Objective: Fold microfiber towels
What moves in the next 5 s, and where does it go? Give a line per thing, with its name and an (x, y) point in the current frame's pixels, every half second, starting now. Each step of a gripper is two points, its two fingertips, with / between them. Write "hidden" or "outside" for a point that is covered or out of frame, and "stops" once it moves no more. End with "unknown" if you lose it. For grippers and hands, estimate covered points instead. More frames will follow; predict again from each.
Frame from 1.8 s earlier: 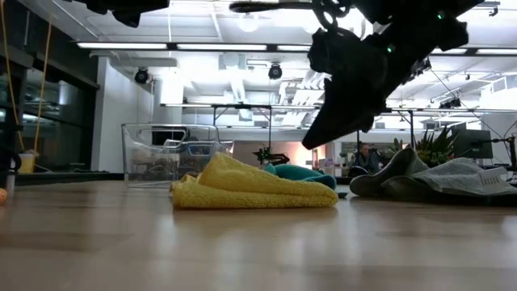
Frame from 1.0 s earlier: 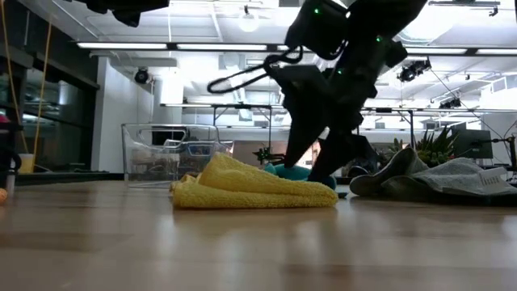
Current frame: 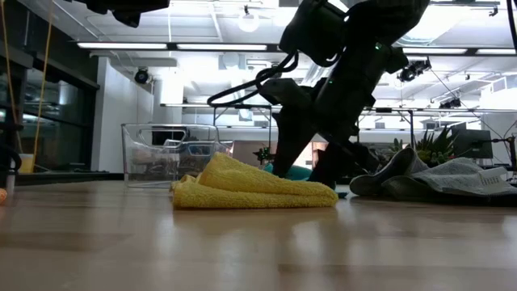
yellow microfiber towel: (252, 184) (256, 184) (256, 140) (257, 96) (245, 85) (211, 99) (195, 128) (193, 142) (215, 118) (265, 95) (324, 105)
robot's right gripper: (277, 186)/(304, 202) (298, 199)/(306, 203) (315, 192)/(315, 192) (276, 71)/(276, 71) (251, 42)/(251, 42) (215, 66)/(215, 66) (199, 105)/(199, 105) (193, 105)/(193, 105) (222, 89)/(222, 89) (270, 54)/(270, 54) (325, 73)/(325, 73)

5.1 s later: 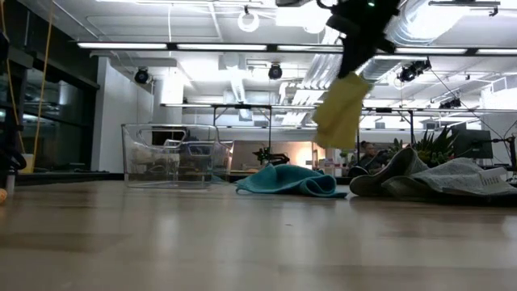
yellow microfiber towel: (340, 112) (349, 122) (351, 129) (328, 151) (295, 149) (293, 172) (283, 175) (304, 153) (314, 160) (321, 171) (327, 180)
teal microfiber towel: (289, 181) (289, 181) (289, 181) (289, 181) (288, 181) (287, 183) (285, 192) stops
robot's right gripper: (342, 80)/(342, 80) (349, 88)/(349, 88) (351, 97)/(351, 97) (325, 125)/(325, 125) (304, 124)/(304, 124) (292, 181)/(292, 181) (266, 184)/(266, 184) (306, 113)/(306, 113) (288, 103)/(288, 103) (324, 174)/(324, 174) (341, 178)/(341, 178)

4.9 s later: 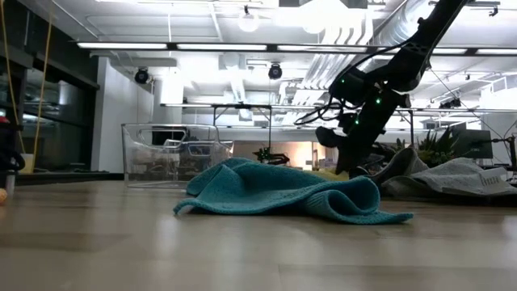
yellow microfiber towel: (327, 179) (326, 180) (325, 180) (324, 180) (317, 180) (309, 181) stops
robot's left gripper: outside outside outside outside outside outside outside outside outside outside (210, 114)/(172, 105)
robot's right gripper: (339, 176)/(339, 176) (340, 177)/(343, 177) (319, 147)/(330, 148) (326, 175)/(327, 175) (309, 184)/(309, 184) (300, 188)/(301, 188) (306, 149)/(306, 149) (313, 72)/(313, 72) (316, 62)/(316, 62) stops

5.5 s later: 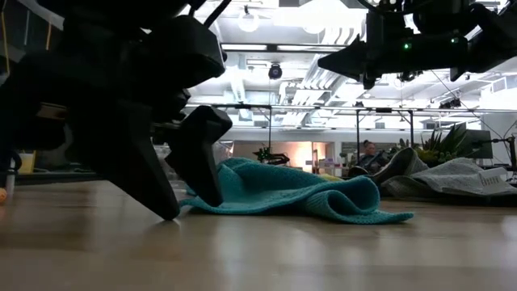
teal microfiber towel: (287, 192) (264, 172) (242, 152) (224, 152) (218, 156) (216, 157) (214, 157) (211, 158) (241, 140) (252, 126) (257, 114)
robot's left gripper: (218, 192)/(179, 201) (199, 197)/(198, 197) (209, 37)/(208, 37) (186, 42)/(186, 42) (172, 47)/(172, 47) (170, 48)/(170, 48) (162, 49)/(162, 49) (162, 49)/(162, 49) (124, 40)/(124, 40) (127, 18)/(127, 18) outside
robot's right gripper: (317, 64)/(317, 64) (317, 65)/(317, 65) (316, 63)/(316, 63) (312, 28)/(307, 41) (345, 12)/(330, 31) (378, 125)/(347, 129) (377, 224)/(340, 209) (381, 230)/(375, 228) (426, 159)/(426, 159) outside outside

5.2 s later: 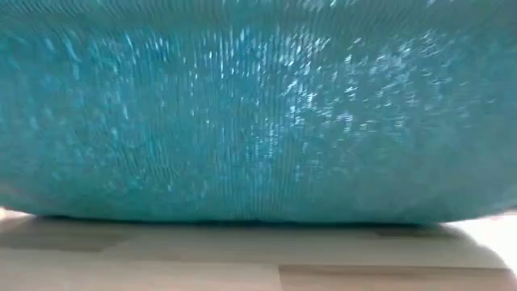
teal microfiber towel: (258, 109) (255, 131) (256, 162) (256, 170) (251, 172) (249, 177) (254, 198) (257, 210) stops
robot's left gripper: outside outside (88, 79)/(87, 79) (104, 90)/(104, 90) (108, 94)/(108, 93) (125, 99)/(124, 98) (126, 101)/(125, 100) (127, 97)/(120, 95) (115, 44)/(92, 22) outside outside
robot's right gripper: outside outside (435, 98)/(435, 98) (419, 121)/(419, 121) (398, 126)/(398, 126) (393, 128)/(393, 128) (396, 129)/(397, 130) (385, 126)/(389, 129) (451, 133)/(451, 138) (450, 141)/(456, 149) (414, 164)/(431, 174)

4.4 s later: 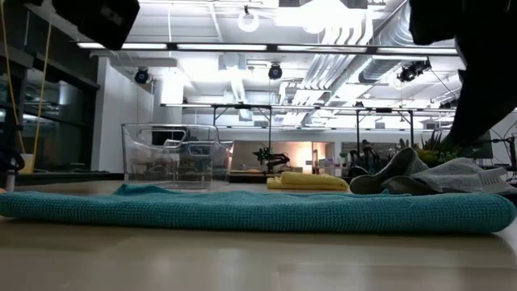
teal microfiber towel: (257, 210) (257, 210) (257, 210) (257, 210) (258, 211) (258, 211) (258, 211) (258, 211) (263, 210) (355, 208) (349, 194)
robot's right gripper: (454, 138)/(457, 145) (416, 152)/(432, 161) (428, 207)/(446, 211) (423, 212)/(441, 215) (420, 207)/(437, 212) (395, 193)/(415, 204) (404, 199)/(423, 207) (405, 224)/(425, 230) (429, 232)/(430, 232) (487, 192)/(487, 192) (423, 153)/(423, 153)

